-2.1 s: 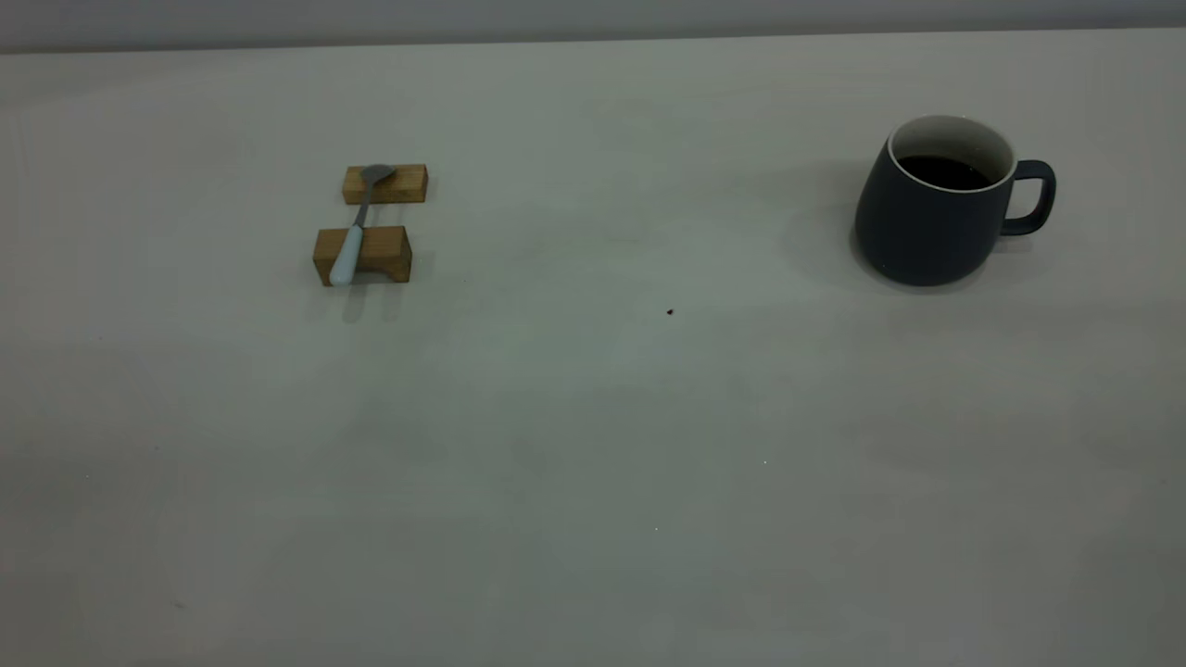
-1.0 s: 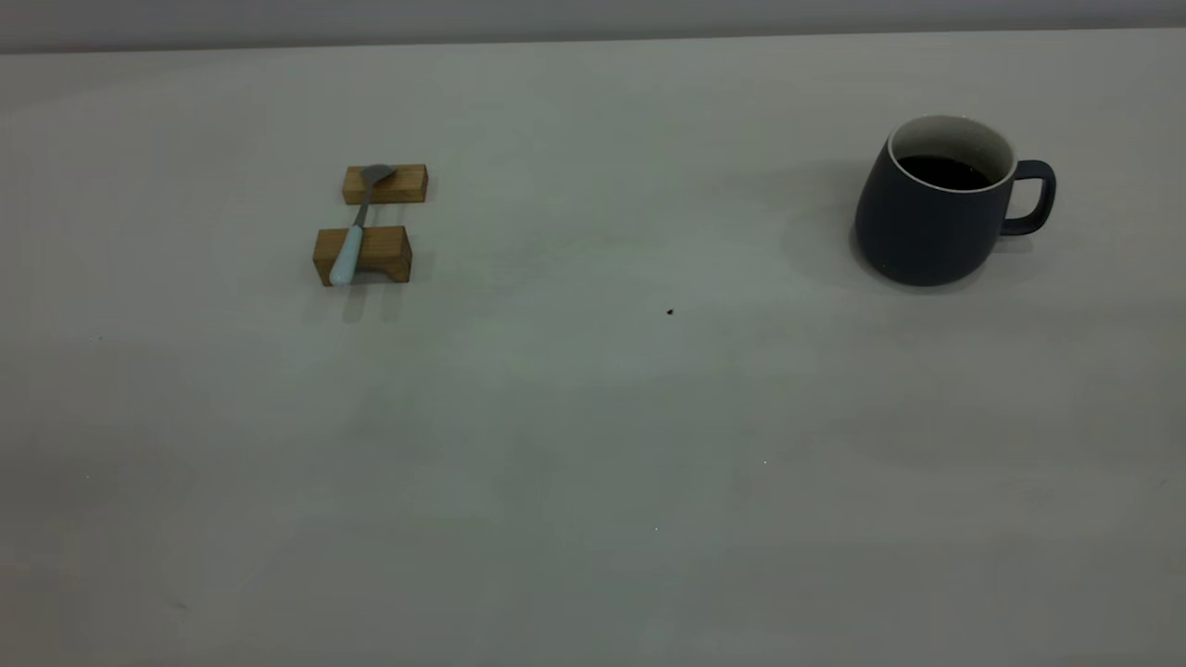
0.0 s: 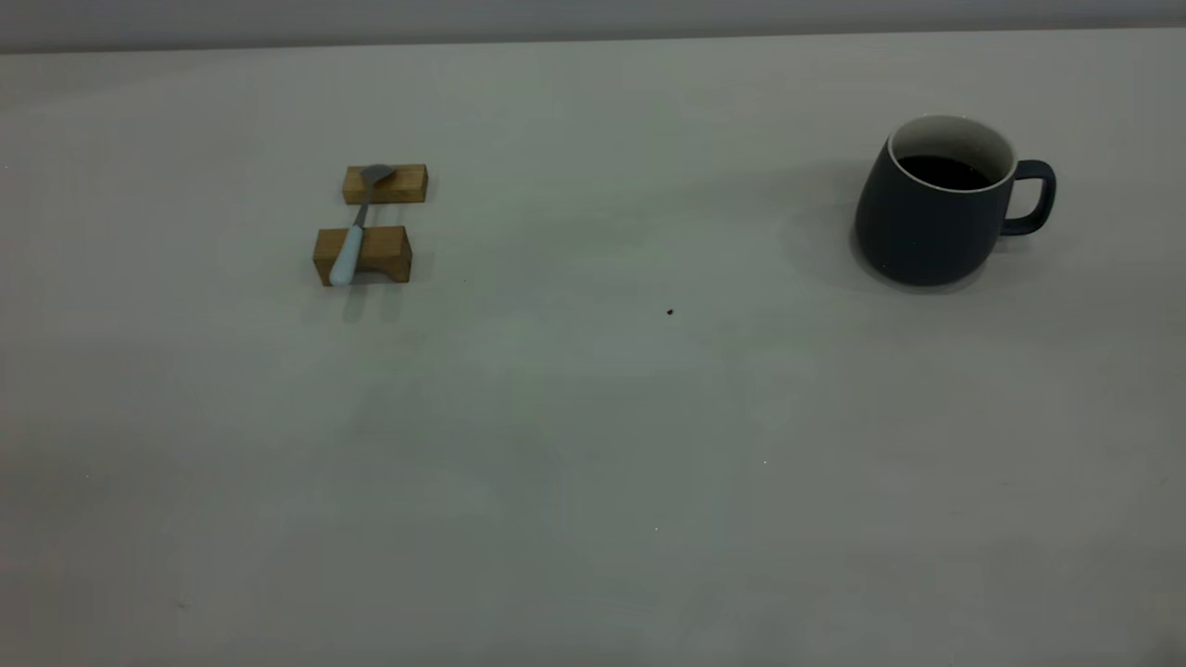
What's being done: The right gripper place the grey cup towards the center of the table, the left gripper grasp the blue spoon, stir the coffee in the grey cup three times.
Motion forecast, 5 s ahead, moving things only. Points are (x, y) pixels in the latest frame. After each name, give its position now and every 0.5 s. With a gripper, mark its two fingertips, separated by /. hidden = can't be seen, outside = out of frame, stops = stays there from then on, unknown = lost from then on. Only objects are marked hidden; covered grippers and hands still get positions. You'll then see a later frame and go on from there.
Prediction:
dark grey coffee cup: (945, 200) (945, 200) (945, 200) (945, 200) (945, 200) (923, 198) (850, 212) (733, 241) (686, 236) (675, 232) (671, 229)
robot's right gripper: outside outside (1128, 164)/(1180, 97) (1085, 223)/(1101, 153) (1057, 205)/(1059, 130) (1003, 227)/(1000, 163) (941, 226)/(944, 206) (785, 264)/(790, 244) (742, 260)/(750, 241) (729, 252)/(749, 213) (750, 175)/(795, 99)

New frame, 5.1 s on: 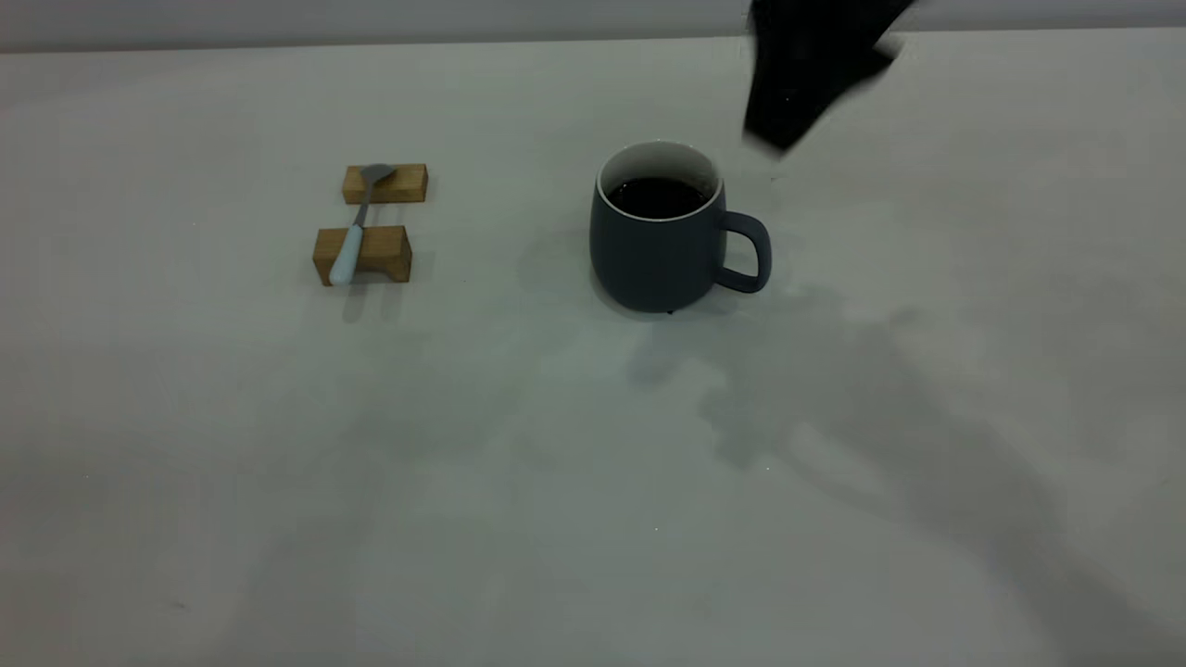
robot's left gripper: outside outside outside outside outside outside outside outside outside (143, 223)/(243, 210) (266, 255)/(349, 249)
robot's right gripper: (769, 123)/(824, 51) outside outside outside outside stops

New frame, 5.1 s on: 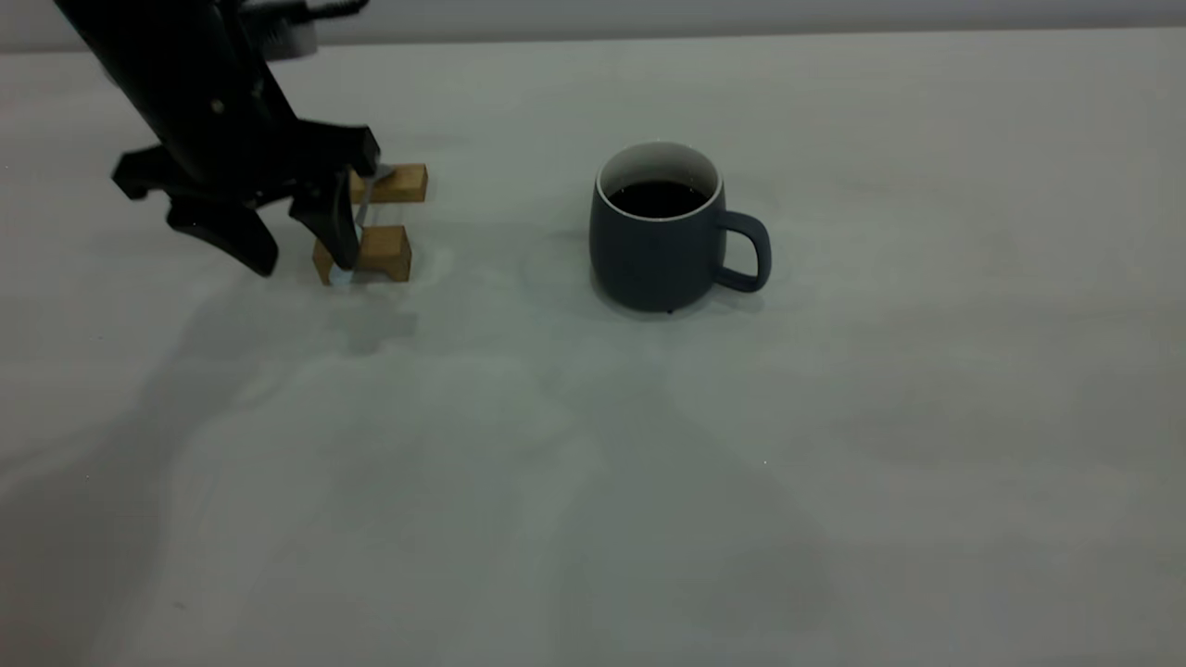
blue-handled spoon: (359, 224) (359, 221) (351, 153) (347, 115) hidden (663, 115) (666, 133) (671, 156) (668, 159) (663, 168) (671, 171)
robot's left gripper: (273, 263)/(355, 257) (321, 298)/(392, 297) (349, 293)/(367, 292) (372, 94)/(393, 84) outside (717, 10)/outside (719, 91)/(720, 75) (756, 79)/(757, 64) (713, 112)/(715, 97) (754, 104)/(756, 87) (689, 139)/(693, 123)

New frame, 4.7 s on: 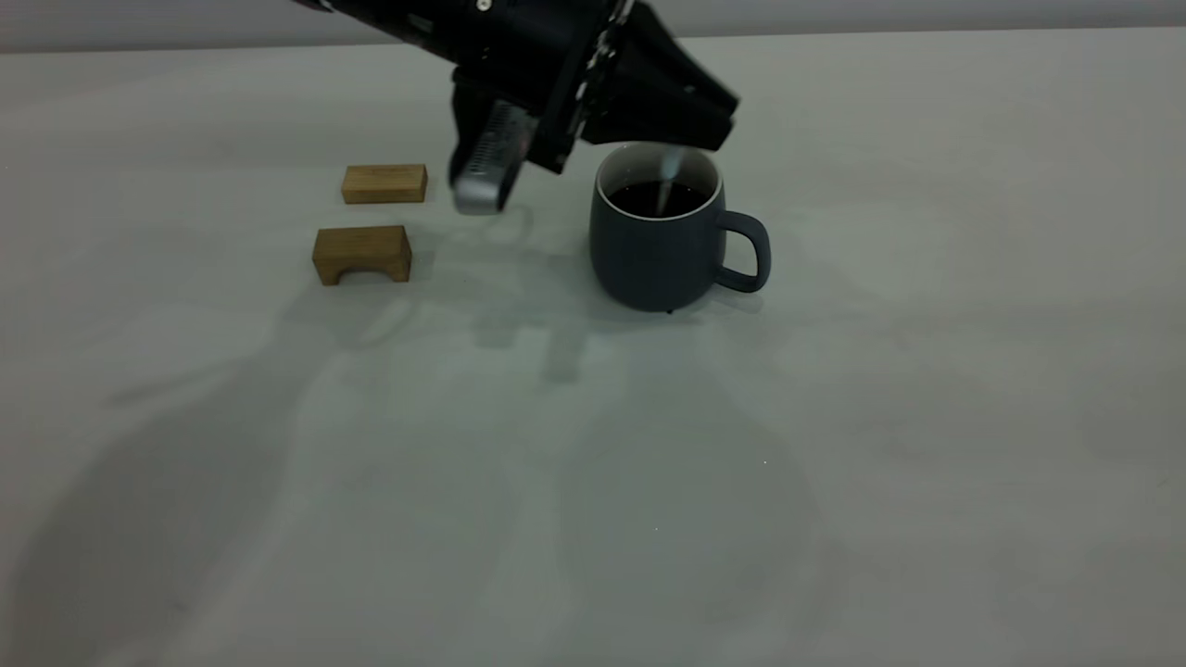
blue-handled spoon: (663, 189) (676, 157) (669, 146) (631, 170) (623, 181) (673, 200) (691, 199) stops
robot's left gripper: (727, 139)/(731, 124) (703, 101)/(706, 84) (742, 93)/(745, 77) (678, 124)/(680, 113) (683, 121)/(685, 108) (675, 151)/(685, 116) (495, 96)/(537, 61) outside outside outside outside

